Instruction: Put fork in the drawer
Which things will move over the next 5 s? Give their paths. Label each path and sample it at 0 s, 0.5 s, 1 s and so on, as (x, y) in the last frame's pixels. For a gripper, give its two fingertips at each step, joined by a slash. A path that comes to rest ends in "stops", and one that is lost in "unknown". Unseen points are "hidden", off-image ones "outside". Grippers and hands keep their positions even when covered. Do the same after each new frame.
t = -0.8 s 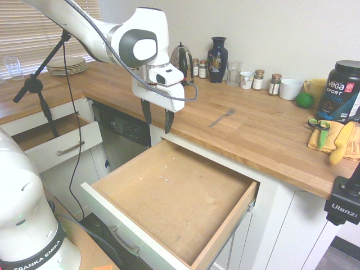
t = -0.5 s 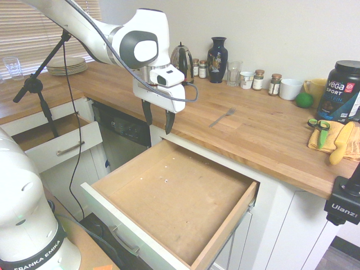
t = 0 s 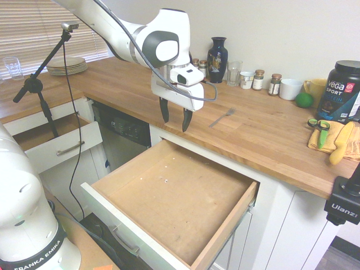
gripper: (184, 130)/(168, 122) (203, 122)/(186, 114) (217, 117)/(201, 109) (226, 115)/(210, 108) (230, 117)/(214, 111) (231, 119)/(216, 112) (232, 117)/(217, 110) (234, 118)/(219, 111) (232, 118)/(222, 113) (228, 116)/(225, 115) (227, 115)/(227, 115)

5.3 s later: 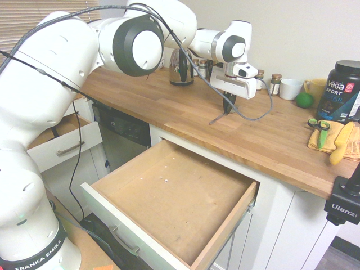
silver fork: (224, 114) (223, 106) (217, 107) (203, 120) (180, 141) (163, 160) (167, 171) (173, 183) (176, 190) (175, 193) (173, 193)
gripper: (228, 112)/(228, 112) (227, 101)/(227, 101) (221, 104)/(221, 104) (206, 118)/(206, 118) (182, 141)/(182, 141) (168, 157)/(168, 157) (171, 170)/(171, 170) (179, 182)/(179, 182) (180, 188)/(180, 188) (179, 190)/(179, 190) (176, 190)/(176, 190)

